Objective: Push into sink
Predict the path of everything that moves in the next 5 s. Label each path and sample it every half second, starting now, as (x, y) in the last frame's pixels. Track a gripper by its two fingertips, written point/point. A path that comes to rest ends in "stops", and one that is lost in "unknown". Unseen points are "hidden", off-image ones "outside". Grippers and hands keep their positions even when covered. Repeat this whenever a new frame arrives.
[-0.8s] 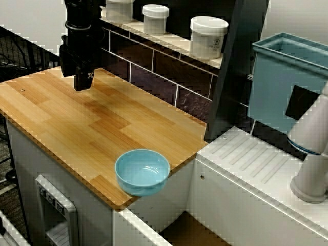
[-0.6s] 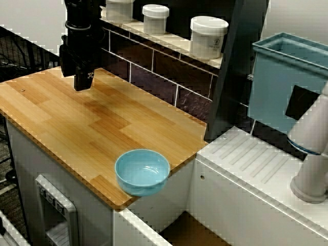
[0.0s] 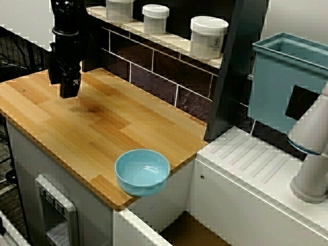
light blue bowl: (142, 172) (142, 172) (142, 172) (142, 172) (142, 172) (142, 172) (142, 172) (142, 172) (150, 170) (161, 177) (182, 222)
black robot gripper: (69, 97)/(56, 84) (62, 108)/(52, 92) (61, 119)/(54, 100) (57, 130)/(55, 109) (54, 145)/(59, 122) (68, 164)/(76, 140) (82, 178)/(91, 153) (95, 183)/(103, 158) (110, 186)/(113, 160) (126, 186)/(125, 162) (147, 186)/(142, 160)

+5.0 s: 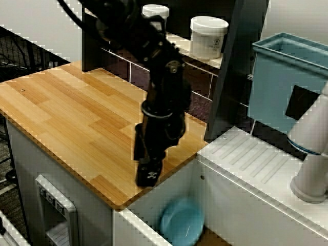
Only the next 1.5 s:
light blue bowl: (182, 222) (189, 225) stops
black robot gripper: (147, 186)/(142, 160) (145, 177)/(142, 153) (144, 168)/(140, 144) (144, 165)/(140, 140)

